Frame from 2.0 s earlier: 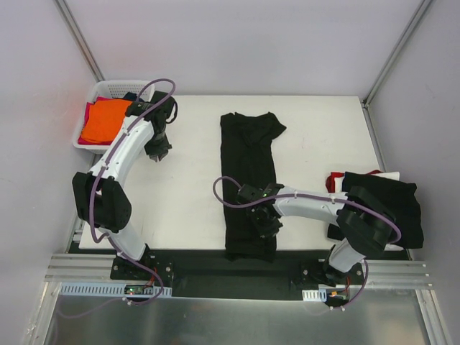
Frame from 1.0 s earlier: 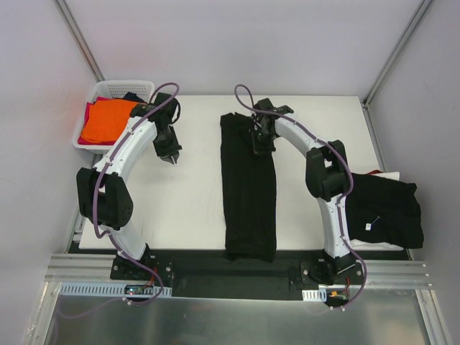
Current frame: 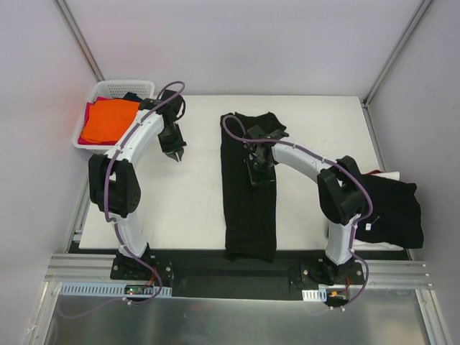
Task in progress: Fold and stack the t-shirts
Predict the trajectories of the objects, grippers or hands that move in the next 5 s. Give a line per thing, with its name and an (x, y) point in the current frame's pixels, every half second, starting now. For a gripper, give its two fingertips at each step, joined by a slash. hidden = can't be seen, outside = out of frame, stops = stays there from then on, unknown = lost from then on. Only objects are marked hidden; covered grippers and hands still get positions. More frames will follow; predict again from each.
black t-shirt: (249, 184) (249, 183) (249, 179) (249, 174) (249, 170) stops
robot's left gripper: (179, 159)/(181, 159) (179, 159)/(181, 159) (180, 161)/(181, 161) (180, 161)/(181, 161) (180, 161)/(181, 161) (177, 165)/(202, 161) (194, 211)/(219, 209) (201, 223)/(225, 219) (216, 222)/(238, 213) (226, 230)/(249, 223) (228, 238)/(242, 232)
robot's right gripper: (255, 192)/(255, 192) (254, 199)/(254, 199) (253, 200)/(253, 200) (250, 192)/(250, 192) (253, 180)/(253, 180) (251, 175)/(266, 176) (274, 222)/(289, 225) (276, 228)/(288, 231) (271, 222)/(282, 225) (268, 223)/(280, 226) (260, 227)/(271, 230)

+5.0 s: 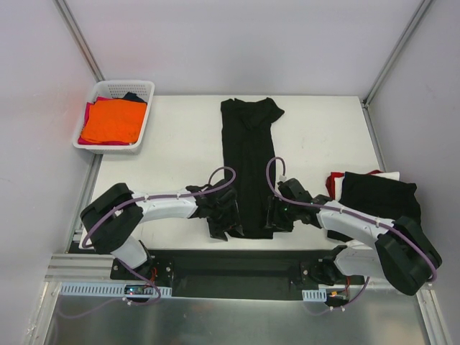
black t-shirt: (249, 166) (249, 166) (249, 166) (249, 166) (249, 163) (249, 157) (249, 149) (249, 147) stops
robot's left gripper: (228, 238)/(243, 232) (222, 233)/(240, 228) (223, 230)/(238, 227) (227, 229)/(228, 229) (238, 220)/(238, 220) (245, 205)/(246, 205) (225, 180)/(226, 180) (229, 173)/(229, 173) (227, 157)/(228, 157) (226, 158)/(228, 158) (221, 158)/(232, 156)
robot's right gripper: (260, 227)/(270, 230) (258, 228)/(269, 231) (260, 230)/(271, 232) (268, 234)/(269, 235) (265, 225)/(265, 225) (264, 210)/(264, 210) (268, 193)/(268, 193) (269, 179)/(269, 179) (268, 164)/(268, 164) (270, 162)/(270, 162) (267, 159)/(276, 162)

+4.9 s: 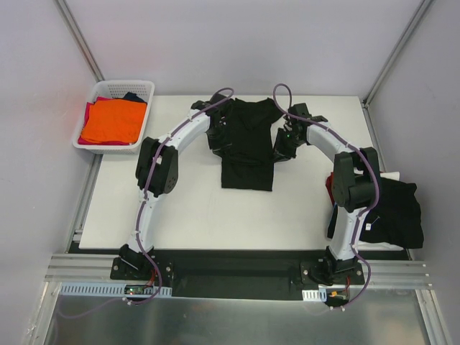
black t-shirt: (249, 143) (249, 143) (249, 143) (249, 143) (247, 140) (242, 133) stops
robot's left gripper: (225, 157)/(229, 156) (218, 160)/(234, 156) (236, 170)/(237, 170) (237, 167)/(239, 167) (230, 156)/(232, 155) (222, 148)/(226, 147) (228, 153)/(235, 152) (240, 169)/(246, 169) (232, 165)/(232, 165) (223, 166)/(224, 166) (223, 169)/(224, 169)
robot's right gripper: (269, 160)/(272, 161) (267, 157)/(276, 160) (267, 178)/(268, 178) (264, 171)/(266, 171) (262, 165)/(264, 165) (270, 146)/(272, 146) (263, 161)/(266, 162) (261, 177)/(264, 178) (260, 164)/(260, 164) (266, 171)/(266, 171) (263, 178)/(263, 178)

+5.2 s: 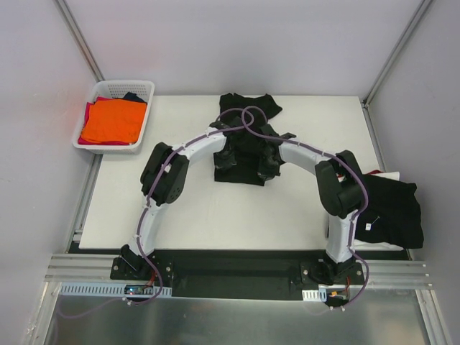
black t-shirt: (244, 137) (236, 159) (236, 177) (237, 184) (239, 187) stops
robot's left gripper: (222, 172)/(223, 172) (221, 200)/(222, 200) (215, 220)/(216, 220) (196, 227)/(221, 228) (193, 195)/(211, 194) (197, 198)/(215, 199) (191, 208)/(208, 207) (188, 218)/(206, 217) (182, 222)/(201, 220) stops
robot's right gripper: (263, 181)/(263, 181) (263, 202)/(263, 202) (262, 226)/(262, 226) (264, 236)/(274, 236) (262, 208)/(273, 209) (260, 211)/(270, 211) (259, 212)/(268, 211) (253, 219)/(262, 218) (249, 220)/(258, 219) (251, 218)/(260, 217) (256, 213)/(265, 212)

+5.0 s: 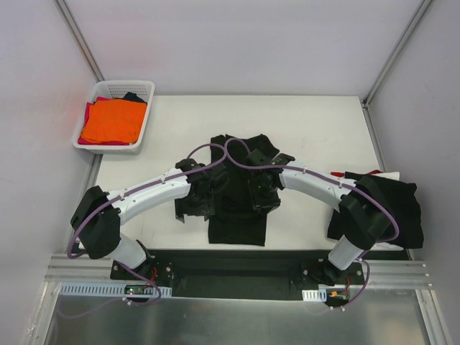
robot's left gripper: (184, 220)/(203, 218) (185, 221)/(204, 219) (184, 221)/(203, 220) (188, 218)/(207, 217) (185, 220)/(205, 218) (204, 213)/(215, 213) (216, 221)/(226, 220) (219, 209)/(240, 209) (210, 205)/(229, 203) (215, 212)/(224, 211) (218, 213)/(220, 212)
robot's right gripper: (256, 213)/(266, 212) (258, 217)/(266, 216) (261, 216)/(261, 216) (263, 196)/(263, 196) (258, 193)/(270, 192) (272, 196)/(273, 196) (278, 209)/(279, 209) (279, 209)/(280, 209) stops

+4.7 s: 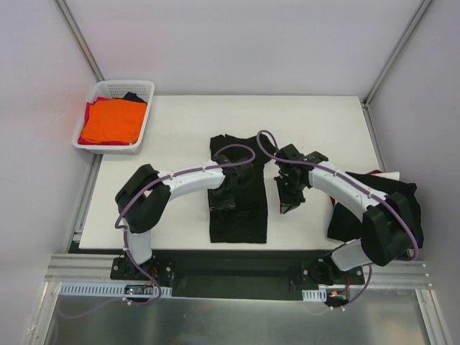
robot's left gripper: (215, 213)/(223, 213) (220, 211)/(221, 211) (226, 194)/(228, 194) (218, 193)/(225, 192) (206, 190)/(230, 189) (208, 155)/(231, 147) (200, 155)/(221, 145) (200, 156)/(220, 145) (203, 150)/(221, 139) (201, 151)/(219, 140) (198, 153)/(216, 142)
robot's right gripper: (281, 212)/(283, 212) (280, 213)/(282, 212) (279, 214)/(280, 214) (275, 217)/(276, 217) (262, 210)/(271, 210) (261, 168)/(272, 171) (269, 154)/(278, 160) (279, 149)/(287, 156) (275, 142)/(280, 151) (283, 152)/(291, 161) (281, 145)/(289, 153)

